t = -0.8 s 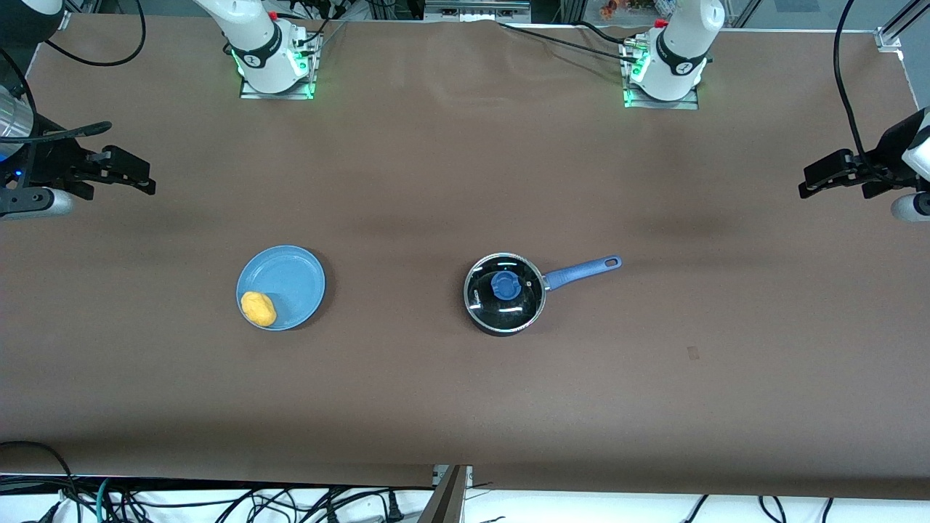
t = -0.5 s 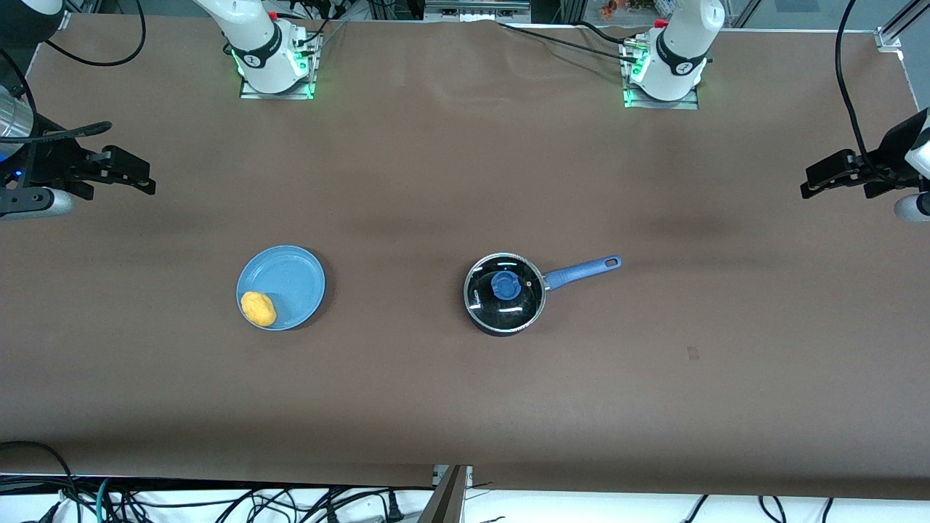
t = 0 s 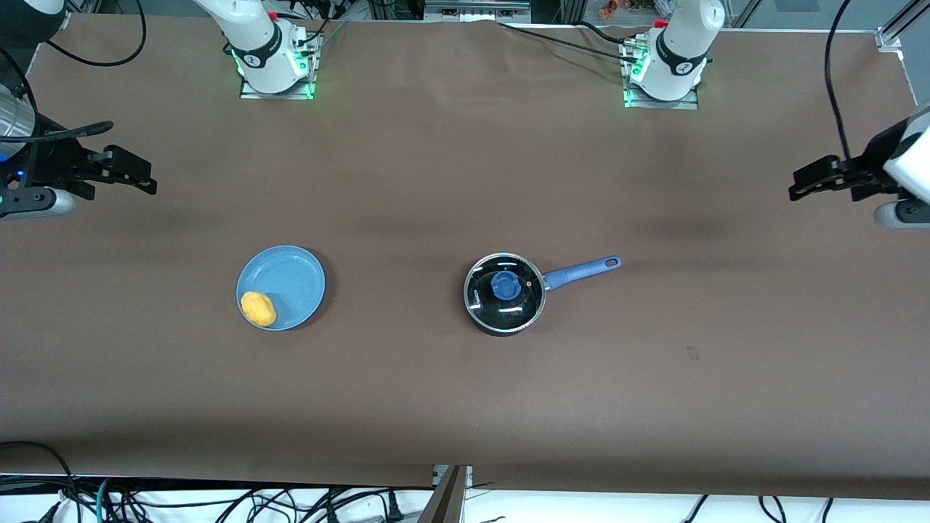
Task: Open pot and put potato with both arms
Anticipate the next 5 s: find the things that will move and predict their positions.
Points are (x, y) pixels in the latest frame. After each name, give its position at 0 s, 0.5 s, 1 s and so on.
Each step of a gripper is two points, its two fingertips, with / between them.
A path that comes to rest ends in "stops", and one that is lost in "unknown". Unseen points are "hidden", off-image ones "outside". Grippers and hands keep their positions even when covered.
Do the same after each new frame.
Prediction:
yellow potato: (257, 308) (257, 308) (257, 308) (257, 308) (258, 309) (260, 309) (262, 310) (273, 304) (334, 281) (428, 256) (477, 258)
glass lid with blue knob: (504, 291) (504, 291) (504, 291) (504, 291) (504, 291) (504, 291) (507, 291) (555, 299) (684, 304) (775, 299) (766, 296)
robot's left gripper: (792, 195)/(850, 194) (641, 264)/(689, 254) (537, 281)/(579, 270) (494, 284)/(535, 273) (485, 286)/(525, 275) (489, 288)/(519, 279) (492, 289)/(517, 281) (524, 292)/(552, 284) (685, 300)/(717, 300) (782, 289)/(811, 295) (761, 287)/(786, 292)
robot's right gripper: (96, 194)/(152, 189) (100, 194)/(157, 189) (100, 196)/(157, 190) (154, 235)/(204, 229) (225, 301)/(267, 291) (240, 314)/(279, 299) (242, 314)/(277, 302) (250, 312)/(272, 304) (309, 287)/(330, 286) (420, 248)/(441, 255) (475, 255)/(493, 265)

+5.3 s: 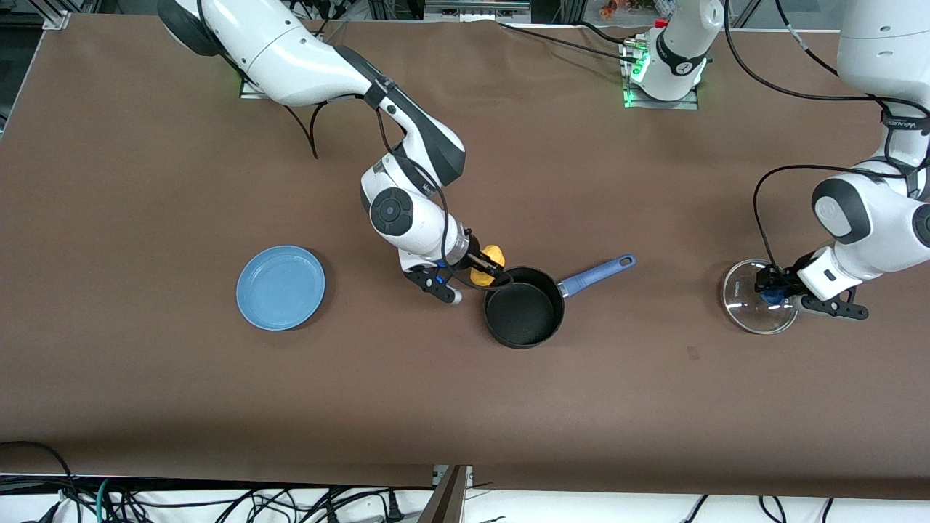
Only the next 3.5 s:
yellow potato: (487, 264) (497, 281) (507, 297) (517, 313) (528, 319) stops
robot's left gripper: (759, 289)/(784, 294) (759, 292)/(797, 300) (790, 271)/(836, 276) (823, 217)/(878, 220) (808, 196)/(863, 195) (785, 195)/(841, 196) (792, 196)/(848, 196) (792, 198)/(848, 199)
robot's right gripper: (478, 260)/(496, 271) (495, 268)/(513, 280) (500, 270)/(527, 288) (449, 283)/(483, 303) (343, 276)/(383, 294) (209, 184)/(257, 192) (138, 162)/(192, 160) (93, 170)/(153, 166)

